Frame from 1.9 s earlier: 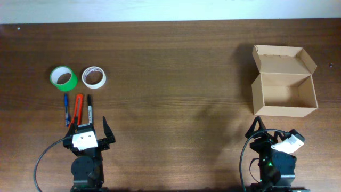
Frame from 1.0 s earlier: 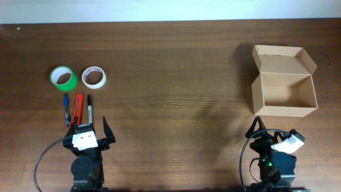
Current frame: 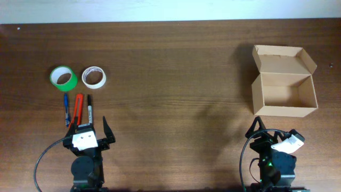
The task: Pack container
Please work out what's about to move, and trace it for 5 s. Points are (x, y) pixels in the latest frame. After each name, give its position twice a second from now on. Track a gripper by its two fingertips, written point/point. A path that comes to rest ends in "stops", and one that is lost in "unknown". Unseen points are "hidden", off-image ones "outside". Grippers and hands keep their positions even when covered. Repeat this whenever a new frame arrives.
open cardboard box: (284, 82) (284, 82) (284, 82) (284, 82) (284, 82) (284, 82) (284, 82) (284, 82) (280, 81) (279, 52) (212, 42)
robot's left gripper: (74, 124)/(103, 118) (74, 124)/(103, 117) (60, 116)/(91, 107) outside/(27, 48) (0, 69)/(29, 55) (4, 71)/(32, 58) stops
robot's right gripper: (258, 118)/(276, 131) (257, 118)/(276, 131) (260, 105)/(288, 115) (312, 65)/(340, 83) (313, 71)/outside (310, 84)/(332, 90) (306, 87)/(330, 91) (303, 95)/(319, 99) (305, 102)/(305, 103) (304, 83)/(304, 83) (234, 50)/(234, 50)

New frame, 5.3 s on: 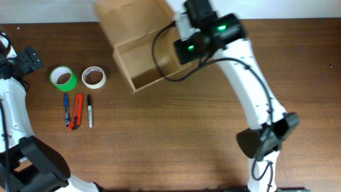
open cardboard box: (145, 42) (146, 50) (147, 61) (145, 65) (145, 67) stops
robot's left gripper: (4, 71)/(32, 58) (4, 71)/(32, 58) (4, 71)/(32, 58) (4, 71)/(32, 58) (4, 71)/(32, 58) (4, 71)/(32, 58) (13, 72)/(41, 59) (54, 82)/(76, 73) (65, 71)/(89, 71) (49, 78)/(75, 75) (46, 83)/(67, 75)
robot's right gripper: (181, 52)/(181, 52) (183, 55)/(183, 55) (179, 65)/(180, 65) (176, 70)/(176, 70) (173, 73)/(180, 71) (172, 66)/(188, 60) (273, 5)/(300, 7) (309, 66)/(331, 78) (300, 75)/(325, 89) stops

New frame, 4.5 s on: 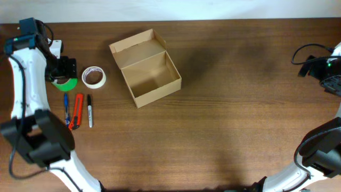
green tape roll: (63, 78) (64, 79) (64, 80) (63, 79) (56, 71) (93, 70) (130, 68) (155, 66) (158, 67) (160, 71) (160, 72)
robot's left gripper: (49, 78)/(75, 75) (46, 83)/(67, 75) (39, 85)/(57, 76) (56, 91)/(59, 89) (49, 75)/(50, 75) (112, 17)/(113, 18) (155, 51)/(156, 52) (149, 61)/(150, 62) (153, 62)/(154, 63) (153, 63)/(156, 66) (148, 54)/(154, 59)

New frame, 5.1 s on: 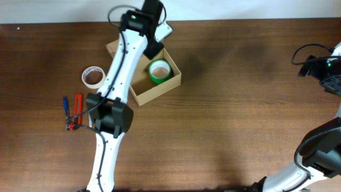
white tape roll: (94, 77) (94, 77) (94, 77) (94, 77) (94, 77) (93, 79) (98, 50) (110, 15) (132, 43) (155, 71) (158, 71)
robot's left gripper: (144, 44)/(153, 52) (40, 29)/(69, 34) (65, 85)/(86, 82) (72, 79)/(91, 77) (75, 77)/(92, 76) (83, 81)/(89, 80) (76, 62)/(76, 62) (120, 8)/(121, 9) (148, 46)/(148, 46) (148, 64)/(149, 64) (152, 66)/(152, 66)

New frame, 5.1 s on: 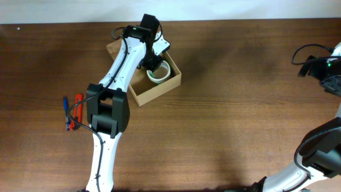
blue pen: (67, 113) (67, 113) (67, 113) (67, 113) (67, 113) (67, 113) (67, 113) (67, 113) (65, 111) (54, 77) (106, 37)
robot's left gripper: (152, 65)/(153, 65) (153, 64)/(153, 64) (151, 61)/(157, 65) (138, 36)/(148, 42) (37, 51)/(61, 53) (53, 115)/(70, 110) (54, 110)/(69, 105) (57, 111)/(72, 106) (67, 113)/(68, 112) (47, 80)/(48, 80) (117, 23)/(117, 23)

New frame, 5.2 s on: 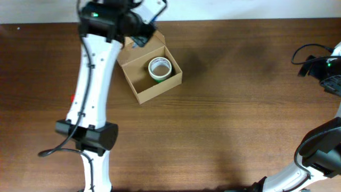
blue pen: (146, 31) (151, 62) (152, 72) (155, 79) (155, 83) stops
orange utility knife: (78, 113) (78, 113) (78, 113) (78, 113) (78, 113) (78, 113) (78, 113) (78, 113) (78, 113) (85, 74) (93, 26)
robot's left gripper: (148, 28)/(149, 28) (153, 60)/(153, 61) (154, 70)/(154, 70) (158, 79)/(158, 79) (158, 81)/(158, 82) (153, 80)/(157, 84) (31, 59)/(50, 59) (66, 117)/(80, 111) (71, 113)/(84, 107) (79, 113)/(80, 112) (99, 26)/(101, 27)

